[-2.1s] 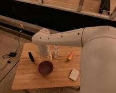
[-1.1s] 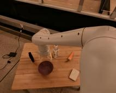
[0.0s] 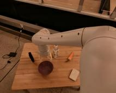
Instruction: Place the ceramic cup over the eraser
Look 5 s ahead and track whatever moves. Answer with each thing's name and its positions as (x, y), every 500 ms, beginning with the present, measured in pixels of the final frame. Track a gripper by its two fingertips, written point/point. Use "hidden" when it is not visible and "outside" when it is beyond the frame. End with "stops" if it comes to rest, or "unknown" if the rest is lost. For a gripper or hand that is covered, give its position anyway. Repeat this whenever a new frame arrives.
robot's right gripper: (41, 61)/(52, 60) (42, 61)/(53, 59) (37, 59)/(48, 56) (37, 54)/(46, 51) (39, 52)/(48, 49) (38, 52)/(46, 49) (38, 51)/(46, 47) (38, 51)/(46, 46) (40, 50)/(47, 45) (39, 50)/(47, 46) (39, 50)/(46, 46)

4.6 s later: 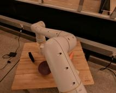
white cup: (43, 50) (43, 50) (44, 50) (44, 51) (42, 51) (37, 49) (35, 48) (32, 49) (30, 52) (29, 53) (31, 54)
robot's right gripper: (39, 50)/(47, 46) (39, 50)/(46, 46) (41, 49)/(44, 48) (43, 49)/(43, 48) (40, 48)/(40, 48) (35, 47)/(36, 47) (33, 45)/(34, 45) (30, 47)/(31, 46) (28, 49)/(28, 49) (28, 50)/(28, 50) (29, 51)/(29, 51)

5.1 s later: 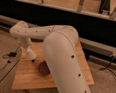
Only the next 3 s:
white cup: (31, 54) (32, 56) (32, 57) (33, 57) stops
robot's right gripper: (29, 51)/(30, 51) (30, 53)/(31, 53) (32, 54)/(32, 54) (30, 56)/(33, 53) (27, 58)/(36, 50) (28, 58)/(36, 50) (27, 56)/(36, 49)

